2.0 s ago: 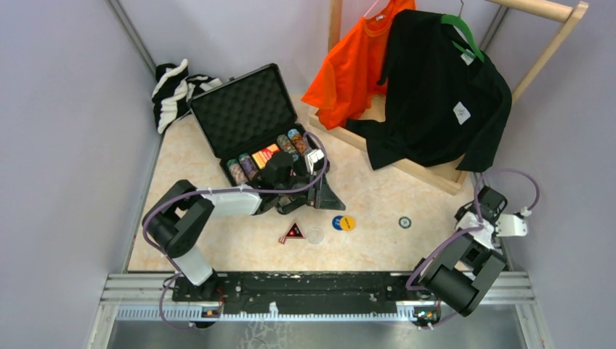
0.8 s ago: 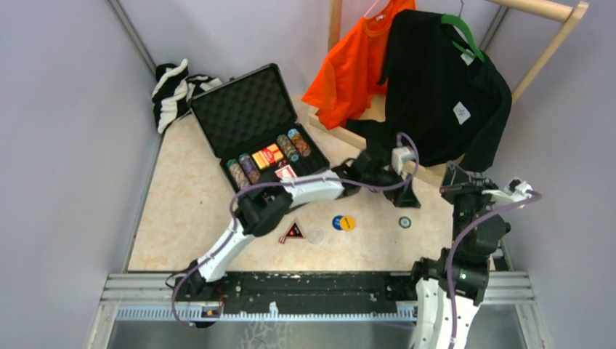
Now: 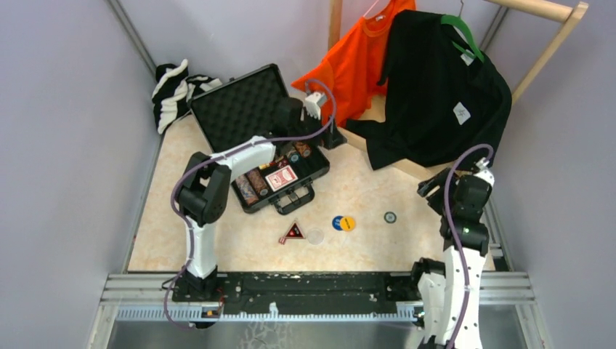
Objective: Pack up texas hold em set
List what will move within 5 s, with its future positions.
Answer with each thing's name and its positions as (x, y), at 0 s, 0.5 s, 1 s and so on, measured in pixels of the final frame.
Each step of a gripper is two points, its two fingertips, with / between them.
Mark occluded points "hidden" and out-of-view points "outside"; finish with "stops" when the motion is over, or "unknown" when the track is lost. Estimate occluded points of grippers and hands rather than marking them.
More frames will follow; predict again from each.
robot's left gripper: (331, 133)/(347, 140) (316, 110)/(333, 117) (310, 115)/(328, 122) (311, 117)/(328, 123) (313, 121)/(329, 126) (314, 123)/(330, 127) (314, 123)/(330, 127) (316, 126)/(331, 130) (317, 141)/(331, 143) stops
robot's right gripper: (421, 184)/(435, 197) (385, 213)/(405, 219) (388, 212)/(404, 215) (384, 210)/(397, 213) (381, 214)/(395, 216) stops

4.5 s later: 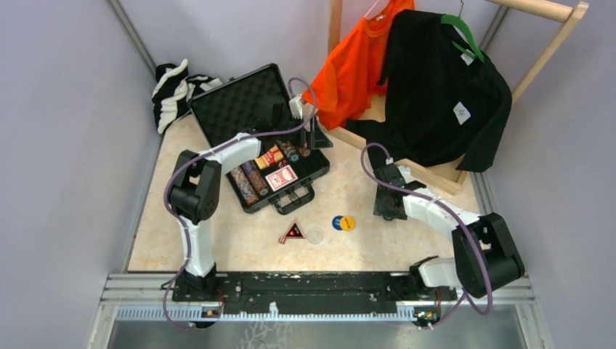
robot's left gripper: (318, 142)/(331, 144) (318, 142)/(332, 144) (319, 143)/(332, 145) (319, 143)/(332, 145) (319, 144)/(332, 146) (319, 146)/(332, 147) (320, 146)/(332, 148) (319, 152)/(332, 152) (335, 153)/(348, 157) (394, 152)/(405, 164) (396, 154)/(408, 165)
robot's right gripper: (381, 213)/(395, 215) (383, 213)/(393, 215) (379, 207)/(397, 211) (381, 211)/(397, 214) (379, 213)/(392, 215) (378, 215)/(388, 217) (380, 216)/(390, 218) (381, 211)/(396, 213) (436, 193)/(439, 195) (454, 218)/(457, 237) (460, 231)/(463, 250)

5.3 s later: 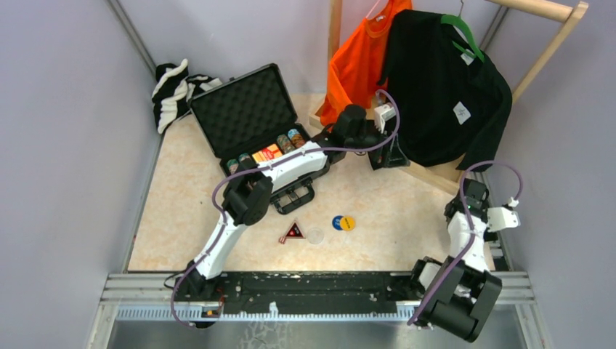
robot's left gripper: (398, 152)/(409, 163) (399, 151)/(410, 163) (399, 151)/(410, 163) (398, 154)/(409, 165) (398, 155)/(409, 166) (398, 157)/(409, 168) (398, 157)/(410, 167) (398, 157)/(410, 167) (400, 158)/(411, 169) (400, 159)/(411, 170) (373, 173)/(386, 179)
robot's right gripper: (465, 221)/(470, 240) (466, 214)/(472, 234) (461, 221)/(468, 240) (460, 221)/(467, 240) (461, 222)/(467, 241) (462, 224)/(468, 244) (461, 228)/(467, 247) (464, 233)/(467, 244) (464, 232)/(467, 243) (463, 230)/(467, 240) (446, 220)/(451, 229)

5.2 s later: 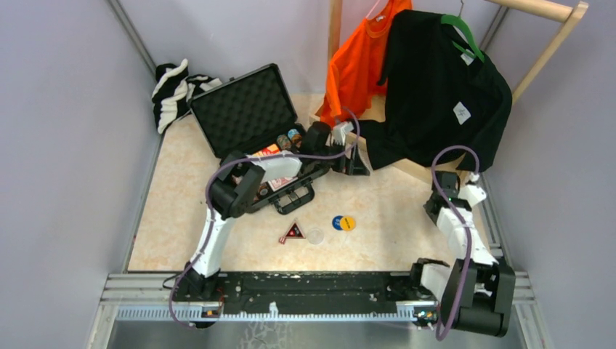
green poker chip: hidden hidden hidden hidden hidden hidden hidden hidden hidden (325, 170) (310, 159)
robot's left gripper: (357, 169)/(370, 174) (352, 165)/(365, 171) (348, 159)/(358, 162) (348, 172)/(356, 170) (348, 176)/(354, 171) (349, 176)/(353, 172) (349, 179)/(352, 175) (350, 178)/(352, 177) (351, 178)/(351, 178) (339, 172)/(339, 172) (311, 152)/(311, 152)
robot's right gripper: (435, 212)/(441, 221) (412, 192)/(420, 200) (380, 182)/(390, 187) (360, 179)/(370, 182) (348, 179)/(358, 181) (344, 179)/(354, 181) (343, 180)/(353, 181) (342, 179)/(352, 180) (340, 178)/(351, 180) (333, 183)/(356, 185) (339, 201)/(359, 201)

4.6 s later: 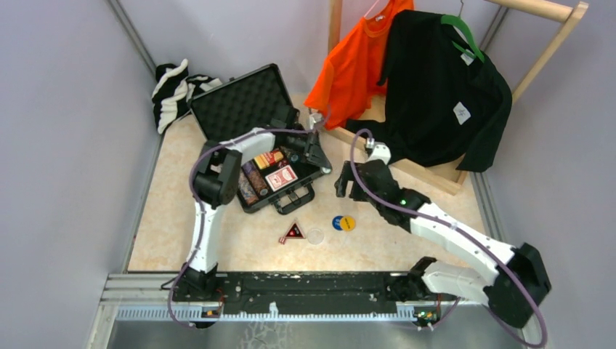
green poker chip: (325, 170) (304, 154) hidden hidden hidden hidden hidden hidden hidden hidden hidden
robot's left gripper: (331, 167)/(331, 167) (308, 149)/(308, 149) (300, 150)/(300, 150) (298, 156)/(298, 156) (301, 152)/(301, 152) (300, 156)/(300, 157) (300, 157)/(301, 158) (300, 150)/(301, 151) (294, 130)/(296, 132) (366, 155)/(372, 162) (372, 143)/(380, 151)
robot's right gripper: (336, 183)/(359, 185) (336, 202)/(356, 202) (335, 202)/(354, 201) (332, 202)/(351, 200) (332, 202)/(352, 200) (333, 202)/(353, 201) (333, 202)/(353, 201) (332, 202)/(352, 201) (357, 186)/(374, 191) (428, 182)/(448, 206) (448, 217)/(457, 247)

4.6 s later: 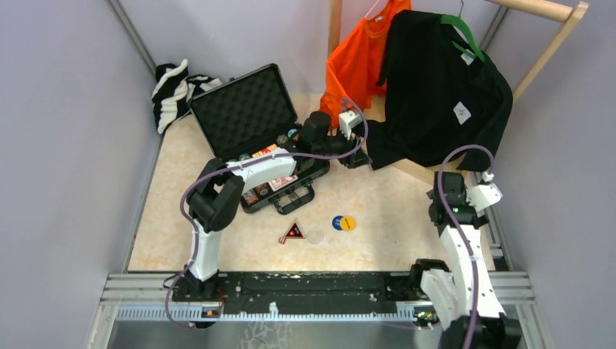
robot's left gripper: (364, 152)/(372, 160) (374, 147)/(381, 156) (373, 145)/(380, 155) (368, 139)/(376, 148) stops
robot's right gripper: (442, 197)/(459, 224) (449, 231)/(454, 260) (454, 225)/(459, 253) (464, 213)/(468, 240) (464, 220)/(469, 246) (469, 226)/(471, 248) (467, 226)/(470, 247) (466, 228)/(470, 247) (466, 233)/(468, 246) (463, 232)/(465, 243) (451, 219)/(454, 230)

